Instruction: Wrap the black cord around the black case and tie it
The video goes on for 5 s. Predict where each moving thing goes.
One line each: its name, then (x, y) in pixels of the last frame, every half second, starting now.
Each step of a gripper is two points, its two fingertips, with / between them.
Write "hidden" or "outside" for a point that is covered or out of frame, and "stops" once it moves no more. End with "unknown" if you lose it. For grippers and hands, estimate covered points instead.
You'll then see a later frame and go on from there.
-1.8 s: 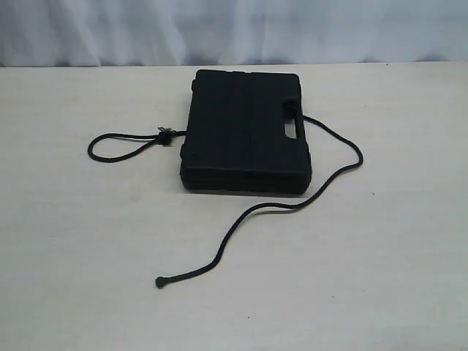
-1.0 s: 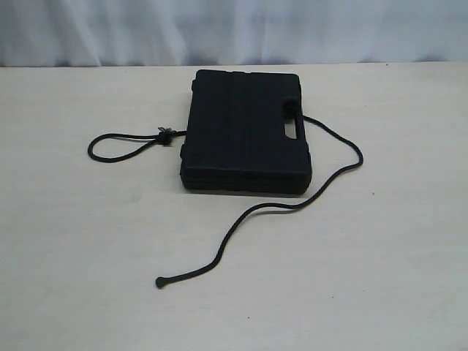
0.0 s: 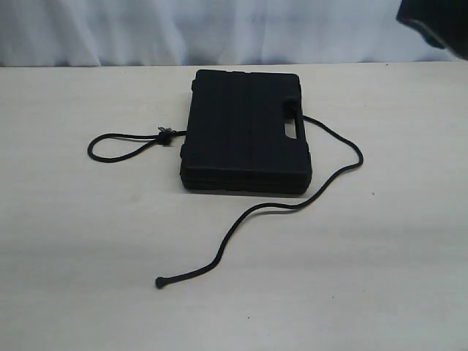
black plastic case: (246, 132) (246, 132) (246, 132) (246, 132) (268, 116) (281, 104) (265, 109) (274, 104) (285, 100) (285, 99) (281, 100)
black cord with loop: (233, 183) (233, 183) (233, 183) (233, 183) (250, 184) (264, 184) (263, 185) (269, 186) stops
robot's left gripper: outside (138, 111)/(138, 111) (150, 128)/(153, 132) (136, 171)/(151, 190) (136, 138)/(153, 156) (148, 112)/(168, 124) (177, 129)/(196, 138) (173, 130)/(191, 140) (187, 136)/(204, 147) (207, 130)/(224, 140) (245, 101)/(260, 110)
robot's right gripper: (402, 4)/(405, 5) outside (324, 98)/(343, 99) (295, 128)/(324, 122) (300, 96)/(311, 95) (293, 53)/(308, 54) (242, 58)/(257, 55) (255, 54)/(270, 45) (272, 43)/(286, 33) (261, 60)/(276, 51) (250, 77)/(286, 58)

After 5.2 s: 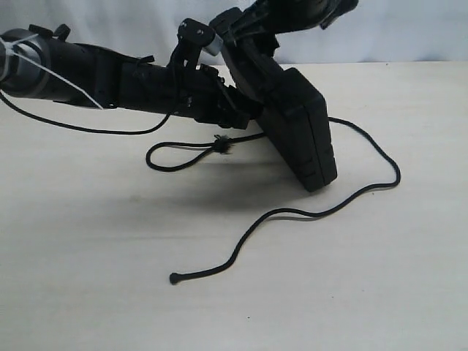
black plastic case: (279, 101) (279, 101) (279, 101) (279, 101) (277, 101) (295, 98) (313, 96) (322, 94) (302, 99) (299, 101) (302, 102)
black cord with loop: (271, 186) (271, 186) (271, 186) (271, 186) (271, 186) (277, 186) (284, 186) (290, 186) (290, 186) (288, 186) (279, 185)
robot's left gripper: (250, 102)/(265, 111) (249, 102)/(264, 111) (249, 102)/(264, 111) (249, 102)/(264, 111) (250, 103)/(266, 112) (250, 98)/(266, 106) (162, 109)/(177, 120) (153, 151)/(170, 157) (154, 153)/(172, 156) (159, 146)/(177, 150) (177, 150)/(180, 152)
robot's right gripper: (267, 50)/(318, 25) (357, 117)/(414, 89) (328, 144)/(380, 109) (292, 166)/(333, 132) (291, 155)/(330, 124) (288, 129)/(320, 109) (319, 101)/(356, 79) (321, 107)/(357, 87) (309, 132)/(340, 107) (307, 135)/(340, 114) (307, 134)/(340, 114)

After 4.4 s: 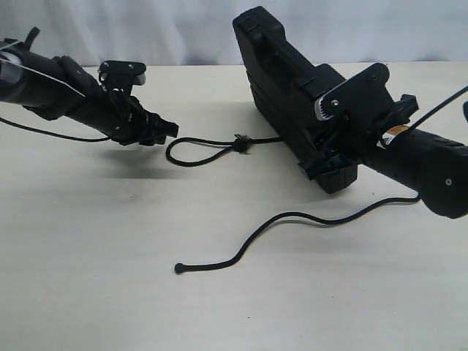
black plastic case: (298, 101) (301, 102) (304, 103) (300, 104) (285, 104) (279, 105) stops
black cord with loop: (290, 186) (281, 185) (272, 184) (254, 185) (225, 191) (214, 194) (213, 193) (213, 188) (214, 180) (216, 173) (230, 172)
robot's left gripper: (149, 139)/(168, 142) (174, 149)/(186, 153) (165, 153)/(166, 154) (98, 113)/(98, 114) (102, 120)/(122, 132) (127, 160)/(151, 145) (138, 184)/(146, 161) (137, 168)/(141, 145) (139, 158)/(139, 155) (116, 117)/(118, 117) (137, 126)/(139, 128)
robot's right gripper: (308, 134)/(340, 113) (307, 134)/(341, 114) (308, 133)/(342, 113) (319, 124)/(354, 102) (290, 141)/(321, 117) (290, 141)/(321, 117) (289, 143)/(320, 119) (288, 142)/(320, 120) (288, 142)/(320, 120) (288, 139)/(321, 119) (288, 138)/(323, 119)

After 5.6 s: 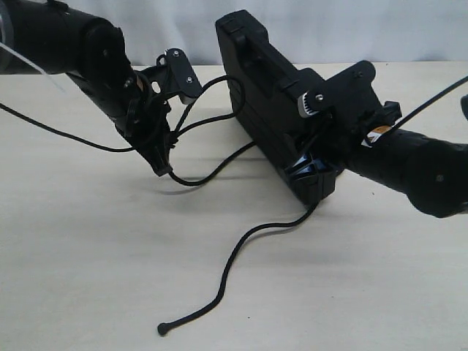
black plastic case: (277, 108) (273, 107) (273, 107) (272, 107) (271, 107) (268, 109) (268, 110) (268, 110) (260, 118) (254, 131) (257, 145)
black cord with loop: (244, 184) (243, 184) (246, 192) (250, 183) (255, 173) (269, 160) (272, 158) (272, 158) (272, 158) (271, 159) (272, 164)
robot's left gripper: (164, 147)/(164, 149) (163, 147)/(164, 149) (172, 162)/(173, 165) (181, 154)/(182, 156) (204, 131)/(206, 132) (229, 95)/(230, 97) (229, 95)/(231, 97) (229, 94)/(231, 95) (229, 93)/(231, 95) (183, 72)/(196, 96) (206, 101)/(218, 124)
robot's right gripper: (288, 139)/(322, 119) (289, 141)/(320, 117) (289, 144)/(320, 118) (288, 144)/(318, 117) (288, 146)/(317, 118) (281, 159)/(325, 120) (298, 77)/(368, 58) (285, 16)/(319, 28) (292, 41)/(296, 42) (291, 28)/(293, 29) (280, 31)/(283, 32)

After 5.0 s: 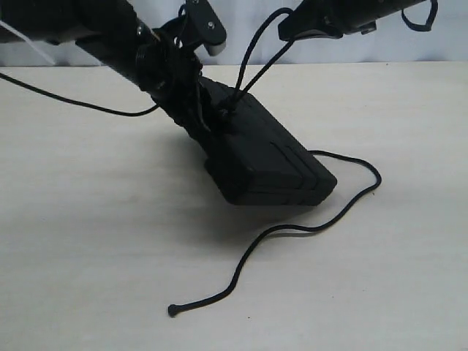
black plastic case: (257, 145) (266, 146) (268, 139) (264, 159) (263, 159) (258, 154) (251, 147) (219, 161) stops
black cord with loop: (272, 164) (279, 161) (272, 159) (273, 169) (271, 169) (263, 168) (251, 167) (238, 174) (237, 180) stops
robot's left gripper: (206, 101)/(218, 124) (162, 96)/(174, 118) (141, 60)/(157, 77) (231, 111)/(242, 132) (235, 120)/(239, 124) (219, 94)/(222, 97) (191, 102)/(193, 106) (186, 107)/(187, 111) (187, 124)/(188, 128) stops
robot's right gripper: (280, 31)/(283, 32) outside outside (248, 37)/(251, 37) (253, 41)/(263, 43) (326, 64)/(361, 66) (336, 133)/(339, 132) (288, 151)/(290, 151) (302, 252)/(302, 249) (258, 288)/(255, 251) (258, 280)/(258, 269)

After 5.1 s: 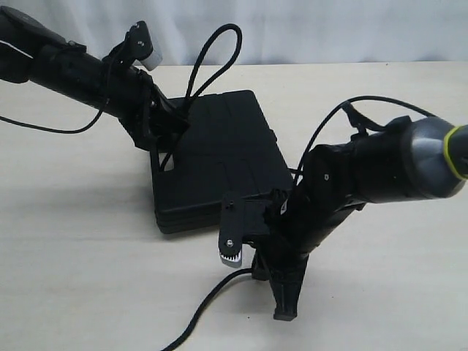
black cord with loop: (233, 178) (242, 145) (249, 122) (250, 118) (243, 116) (235, 116) (228, 112) (221, 106) (221, 103) (225, 100) (230, 98)
robot's left gripper: (187, 125)/(189, 128) (188, 126)/(189, 129) (191, 129)/(192, 133) (194, 136)/(195, 140) (192, 145)/(192, 149) (197, 134)/(198, 145) (198, 133)/(199, 148) (186, 92)/(197, 126) (143, 63)/(148, 97) (156, 13)/(169, 31) (179, 17)/(200, 37)
robot's right gripper: (257, 277)/(257, 272) (311, 189)/(312, 186) (352, 146)/(354, 145) (338, 137)/(340, 135) (323, 129)/(324, 128) (257, 123)/(259, 121) (251, 84)/(253, 83) (245, 81)/(247, 80) (246, 80)/(247, 80) (251, 74)/(253, 74) (251, 70)/(253, 71)

